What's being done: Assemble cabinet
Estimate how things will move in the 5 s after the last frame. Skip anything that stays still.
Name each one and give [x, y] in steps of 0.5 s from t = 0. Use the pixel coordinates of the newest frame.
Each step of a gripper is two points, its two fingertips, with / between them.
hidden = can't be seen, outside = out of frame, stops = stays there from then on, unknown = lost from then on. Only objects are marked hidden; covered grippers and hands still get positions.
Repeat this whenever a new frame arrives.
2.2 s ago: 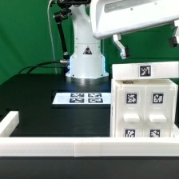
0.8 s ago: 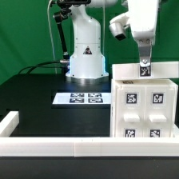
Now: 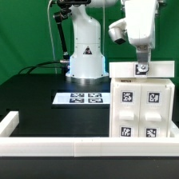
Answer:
white cabinet top: [142, 69] [143, 70] [144, 70] [144, 70] [141, 70] [142, 70] [145, 70] [147, 71] stops
white cabinet door: [154, 114] [153, 114] [151, 113] [151, 113] [154, 113] [156, 113] [158, 113] [159, 113] [159, 115] stops
gripper: [144, 71]/[146, 71] [136, 71]/[149, 70] [131, 72]/[155, 70] [129, 72]/[157, 70] [128, 73]/[156, 70] [131, 73]/[153, 70] [138, 73]/[149, 71] [140, 73]/[147, 71] [140, 65]/[152, 59] [141, 60]/[155, 53] [136, 60]/[173, 50]

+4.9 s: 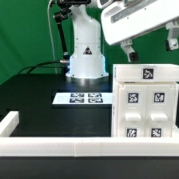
white cabinet top: [147, 72] [147, 72] [147, 72] [147, 72] [147, 72] [147, 72] [147, 72] [146, 72] [144, 72] [140, 71] [141, 71]
white cabinet body: [145, 111] [145, 111] [145, 111] [145, 111] [145, 111] [145, 111] [145, 111] [144, 111] [143, 111] [139, 109] [139, 109]
white cabinet door: [159, 115] [159, 115] [159, 115] [159, 115] [159, 115] [159, 115] [159, 115] [158, 116] [154, 115] [144, 114] [143, 113]
gripper: [136, 60]/[169, 50] [134, 61]/[176, 51] [133, 60]/[172, 53] [140, 60]/[162, 59] [143, 60]/[153, 61] [156, 68]/[147, 69] [160, 79]/[151, 78] [155, 80]/[149, 79] [150, 79]/[150, 78] [142, 79]/[151, 78] [141, 79]/[153, 78]

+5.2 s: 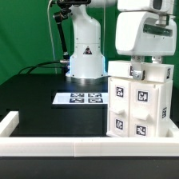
white cabinet top: [141, 71] [147, 71] [153, 71] [155, 71] [154, 71] [154, 71] [155, 71] [154, 71] [154, 72] [154, 72] [156, 72]
white cabinet body: [140, 109] [145, 108] [151, 107] [154, 108] [154, 108] [154, 108] [155, 108] [156, 108] stops
white cabinet door: [143, 113] [138, 111] [138, 110] [140, 109] [139, 110] [138, 110] [139, 110] [140, 110] [141, 110] [141, 111] [140, 112]
gripper: [141, 79]/[153, 77] [137, 80]/[160, 78] [139, 79]/[166, 78] [141, 79]/[169, 78] [136, 78]/[175, 78] [136, 75]/[177, 74] [142, 74]/[172, 74] [143, 74]/[170, 75] [143, 74]/[165, 75] [144, 73]/[160, 76] [146, 73]/[155, 77]

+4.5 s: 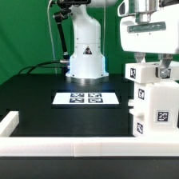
gripper: [144, 73]/[160, 76] [146, 73]/[155, 77] [155, 71]/[155, 75] [159, 69]/[160, 76] [164, 56]/[166, 59] [165, 55]/[169, 57] [156, 57]/outside [152, 59]/outside [147, 61]/outside [148, 60]/outside [151, 61]/[167, 57]

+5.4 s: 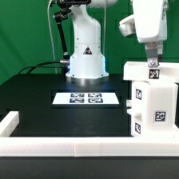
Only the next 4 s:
white cabinet top: [154, 72] [154, 72] [152, 72] [151, 72] [152, 72] [151, 72] [147, 71] [140, 71] [138, 71]
white cabinet body: [154, 109] [154, 109] [150, 109] [148, 109] [148, 109] [148, 108] [145, 108] [139, 107] [137, 107]
white cabinet door: [138, 111] [138, 111] [134, 111] [131, 110] [131, 110] [130, 110] [126, 111] [116, 112] [111, 111]
gripper: [154, 65]/[158, 62] [152, 74]/[157, 69] [151, 75]/[156, 71] [145, 75]/[159, 72] [141, 75]/[162, 72] [138, 74]/[164, 72] [134, 74]/[161, 72] [130, 73]/[155, 72] [128, 73]/[152, 72]

